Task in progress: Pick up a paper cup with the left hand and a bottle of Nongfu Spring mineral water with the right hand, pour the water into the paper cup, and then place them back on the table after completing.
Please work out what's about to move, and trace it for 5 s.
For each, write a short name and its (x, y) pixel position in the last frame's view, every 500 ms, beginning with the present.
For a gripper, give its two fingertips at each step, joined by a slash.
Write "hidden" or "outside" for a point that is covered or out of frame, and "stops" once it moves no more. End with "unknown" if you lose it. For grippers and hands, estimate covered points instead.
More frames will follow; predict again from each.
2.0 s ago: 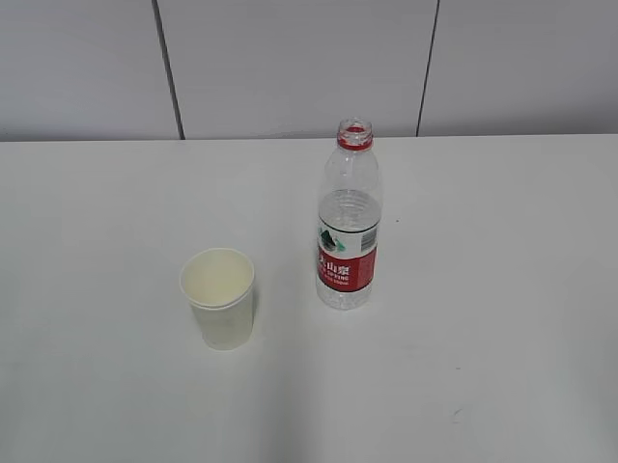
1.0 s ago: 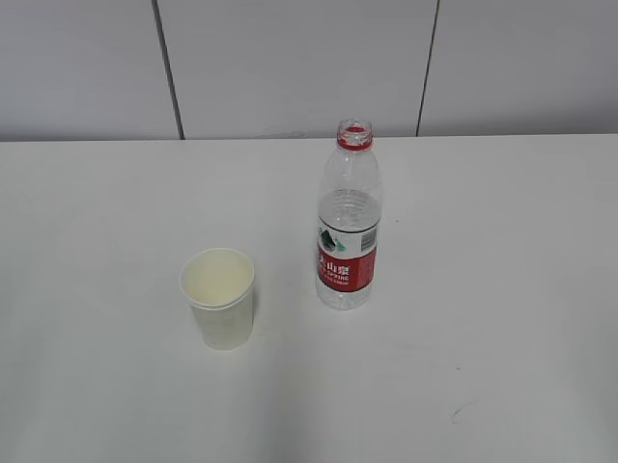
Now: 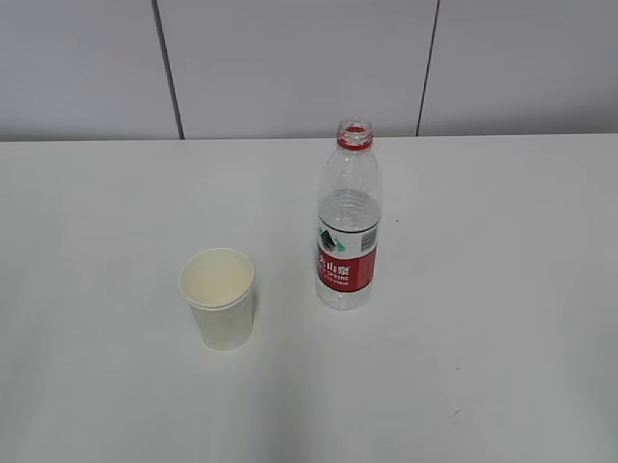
robot's left gripper: outside outside outside outside outside (4, 202)/(59, 213) (83, 276)/(128, 297) (147, 298)/(182, 330) (165, 321)/(202, 355) (185, 293)/(220, 326) (204, 286)/(237, 317)
robot's right gripper: outside outside outside outside (609, 192)/outside (553, 222)/(613, 201) (497, 275)/(545, 253) (484, 272)/(530, 248) (483, 273)/(529, 248) (481, 275)/(526, 249) (478, 270)/(523, 244)

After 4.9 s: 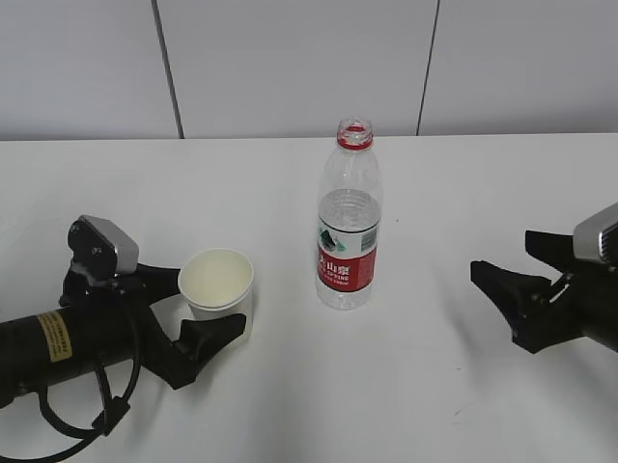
white paper cup: (219, 298) (215, 295) (215, 292) (213, 283) (211, 281) (209, 283) (207, 283) (213, 279) (221, 282) (224, 276) (226, 277)
clear water bottle with red label: (349, 218) (349, 218) (349, 218) (349, 218) (349, 218) (349, 216) (349, 214) (339, 198) (323, 174) (301, 177) (287, 177)
robot's left gripper: (202, 287)/(235, 319) (209, 288)/(234, 312) (210, 289)/(233, 311) (208, 273)/(232, 295) (206, 272)/(231, 294) (204, 277)/(228, 298) (201, 276)/(226, 295) (208, 272)/(232, 293) (217, 272)/(239, 294) (222, 262)/(244, 283) (222, 265)/(243, 286)
robot's right gripper: (479, 269)/(524, 243) (470, 273)/(514, 248) (445, 267)/(483, 237) (388, 287)/(417, 254) (346, 270)/(378, 239) (328, 254)/(359, 222) (328, 245)/(350, 222) (330, 229)/(348, 206) (321, 201)/(332, 171) (294, 194)/(296, 159) (298, 193)/(294, 158)

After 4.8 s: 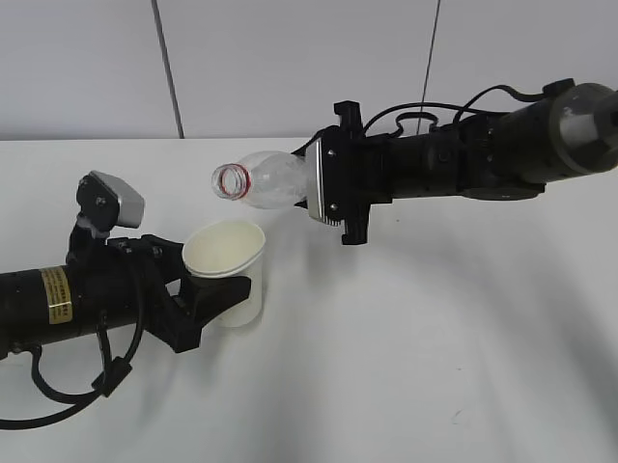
white paper cup: (225, 273) (226, 284) (228, 295) (229, 299) (232, 303) (234, 305) (235, 306) (235, 306) (235, 306) (210, 278) (184, 248)
clear water bottle with red label: (288, 178) (287, 175) (286, 172) (285, 173) (285, 175) (285, 176) (286, 176) (287, 175) (287, 175) (312, 162) (340, 148)
robot's left gripper: (221, 264)/(243, 285) (221, 278)/(242, 301) (221, 285)/(241, 310) (223, 288)/(242, 314) (227, 291)/(245, 318) (229, 293)/(246, 321) (229, 293)/(247, 322) (229, 293)/(247, 322) (229, 294)/(247, 322) (229, 274)/(248, 301) (170, 230)/(194, 247)
robot's right gripper: (296, 194)/(294, 159) (303, 188)/(296, 154) (301, 175)/(293, 142) (302, 170)/(291, 139) (303, 170)/(290, 139) (303, 169)/(290, 140) (303, 167)/(289, 138) (303, 167)/(289, 137) (303, 167)/(289, 138) (295, 169)/(297, 135) (300, 170)/(318, 152)

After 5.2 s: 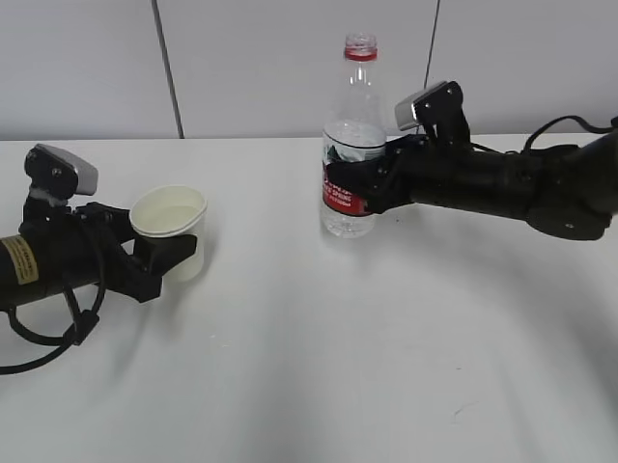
white paper cup: (171, 233) (180, 242) (180, 253) stops
clear water bottle with red label: (353, 141) (359, 172) (359, 189) (357, 194) (360, 198) stops
robot's left gripper: (166, 225)/(191, 242) (177, 237)/(201, 253) (176, 246)/(199, 262) (178, 252)/(203, 268) (158, 269)/(191, 289) (127, 271)/(163, 292) (77, 247)/(121, 262) (37, 239)/(86, 250) (24, 249)/(73, 261) outside/(19, 250) outside/(2, 268)
robot's right gripper: (334, 172)/(353, 158) (340, 202)/(358, 188) (339, 216)/(357, 202) (332, 228)/(353, 207) (339, 252)/(361, 222) (400, 241)/(423, 212) (455, 217)/(494, 202) (551, 210)/(602, 210) (606, 242)/outside (582, 229)/outside (592, 201)/outside

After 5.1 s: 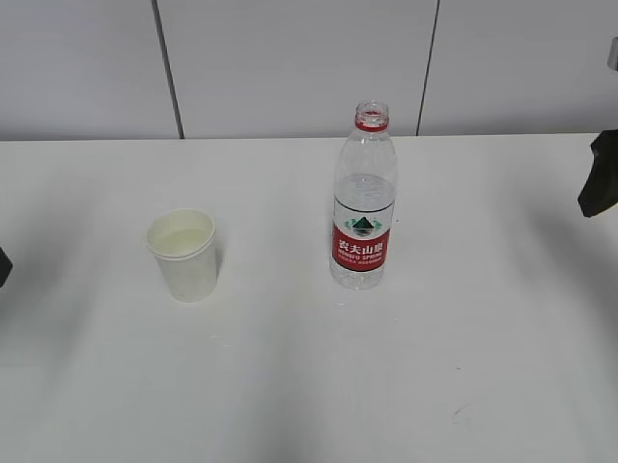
robot's right gripper: (593, 207)/outside outside outside outside outside outside stops

